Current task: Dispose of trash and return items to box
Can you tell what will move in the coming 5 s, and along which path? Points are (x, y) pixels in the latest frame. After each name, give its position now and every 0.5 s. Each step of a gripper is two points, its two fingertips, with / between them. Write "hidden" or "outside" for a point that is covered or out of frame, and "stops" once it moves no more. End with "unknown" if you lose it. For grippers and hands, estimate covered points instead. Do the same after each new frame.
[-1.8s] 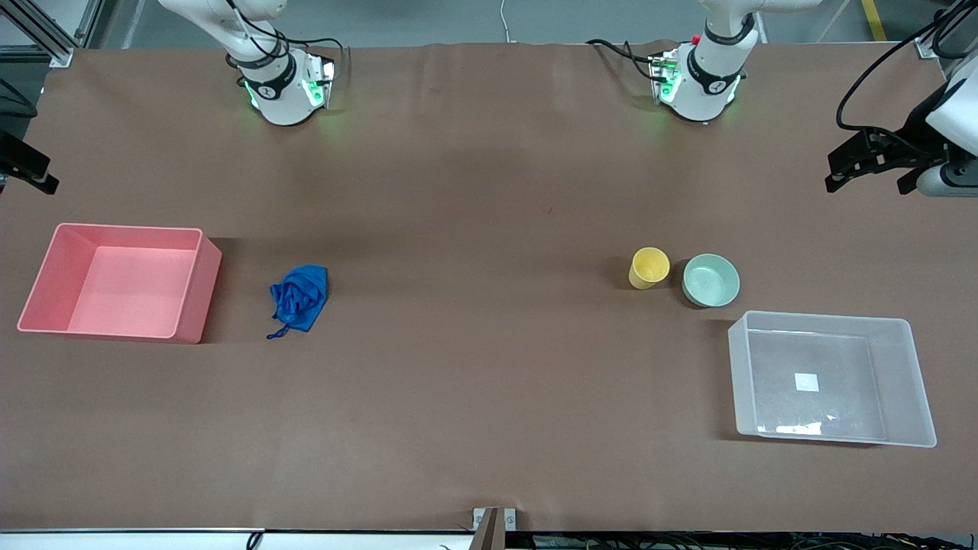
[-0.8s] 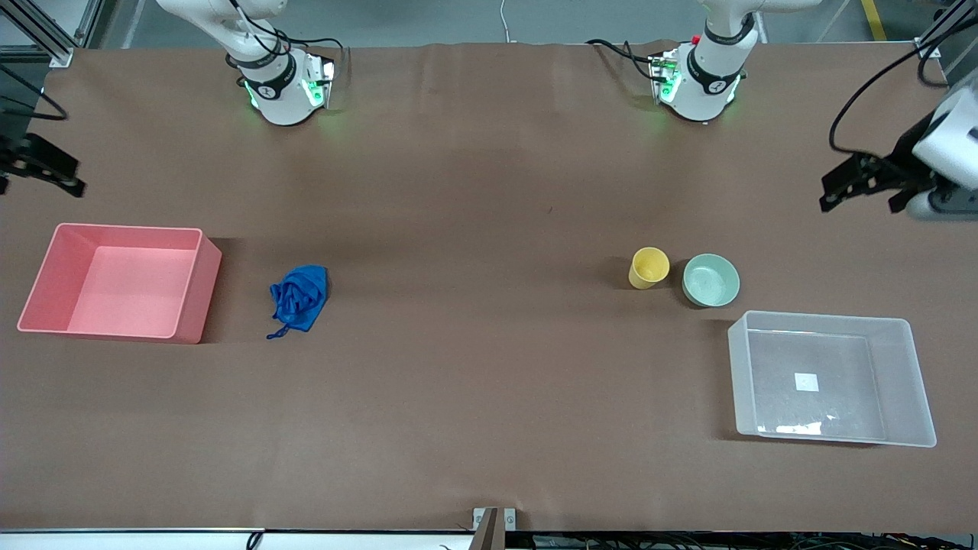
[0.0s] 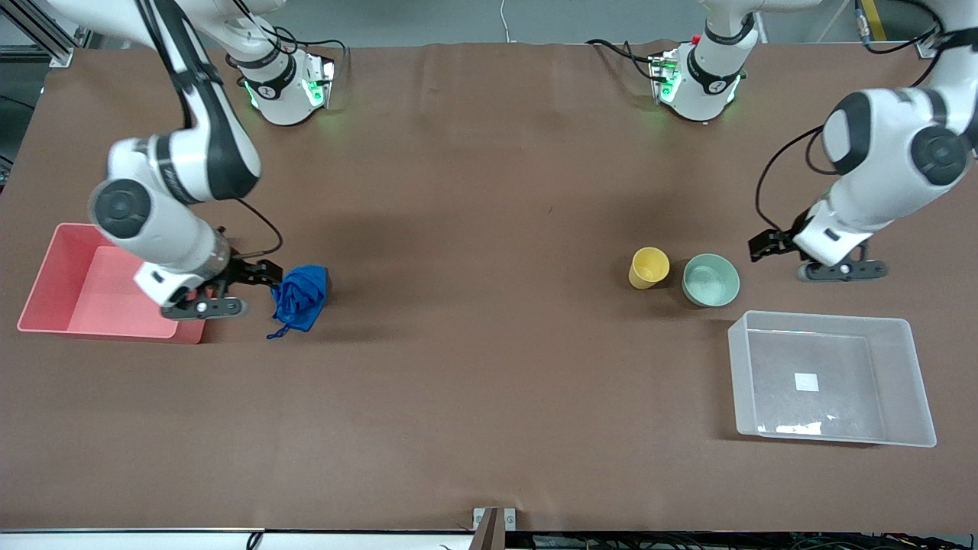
crumpled blue cloth: (300, 298) (300, 298) (300, 298) (284, 296) (194, 277) (101, 269) (130, 281) (156, 292) stops
mint green bowl: (711, 280) (711, 280) (711, 280) (716, 282) (753, 279) (796, 344) (791, 356) (786, 366) stops
robot's left gripper: (754, 258)/(799, 257) (725, 272)/(765, 271) (723, 285)/(743, 285) (738, 284)/(739, 284) (784, 278)/(786, 277) (827, 348)/(829, 348) (832, 380)/(834, 380) (812, 368)/(814, 368) (805, 363)/(829, 364) (843, 319)/(895, 321) (838, 227)/(899, 229)
robot's right gripper: (228, 288)/(275, 285) (269, 298)/(308, 295) (283, 299)/(314, 296) (284, 296)/(294, 295) (169, 272)/(179, 272) (90, 268)/(99, 268) (123, 282)/(139, 282) (104, 277)/(150, 276) (49, 238)/(102, 246) outside/(7, 175) outside/(36, 187)

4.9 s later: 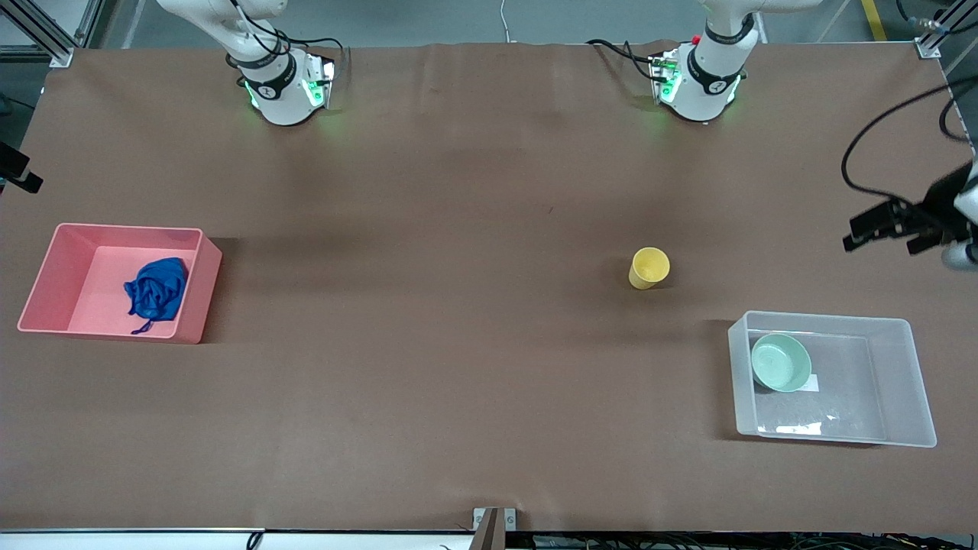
yellow cup: (649, 267) (649, 267) (649, 267) (649, 267) (649, 267) (656, 268) (715, 287) (787, 326) (798, 350) (788, 354) (789, 354)
robot's left gripper: (847, 246)/(905, 249) (794, 209)/(851, 210) (704, 235)/(753, 240) (662, 260)/(703, 267) (653, 266)/(684, 271) (659, 270)/(662, 270) (723, 284)/(724, 284) (817, 335)/(818, 335) (821, 350)/(823, 350) (800, 352)/(815, 353) (835, 359)/(888, 362)

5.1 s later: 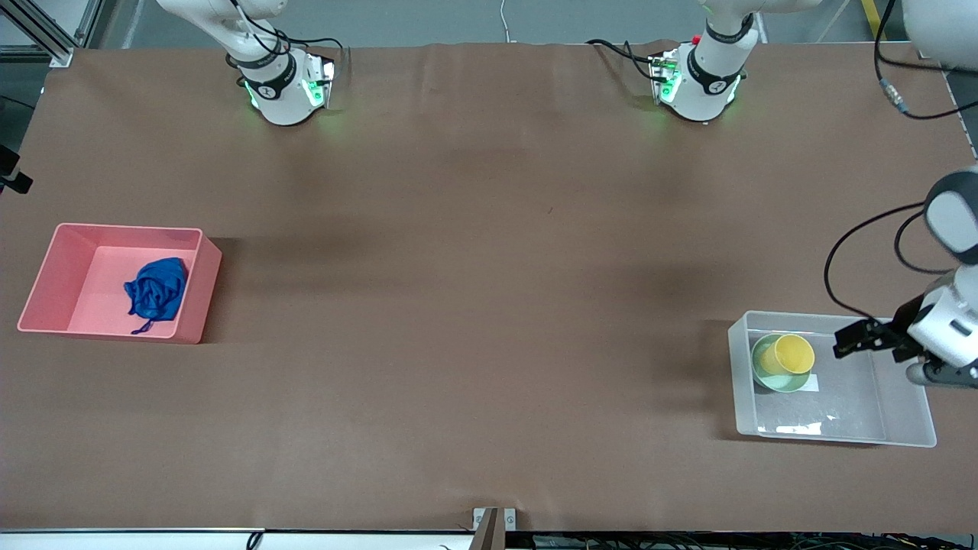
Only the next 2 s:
robot's left gripper: (838, 353)/(893, 356) (832, 261)/(893, 261) (842, 195)/(908, 196) (842, 209)/(908, 210) (840, 210)/(905, 211)

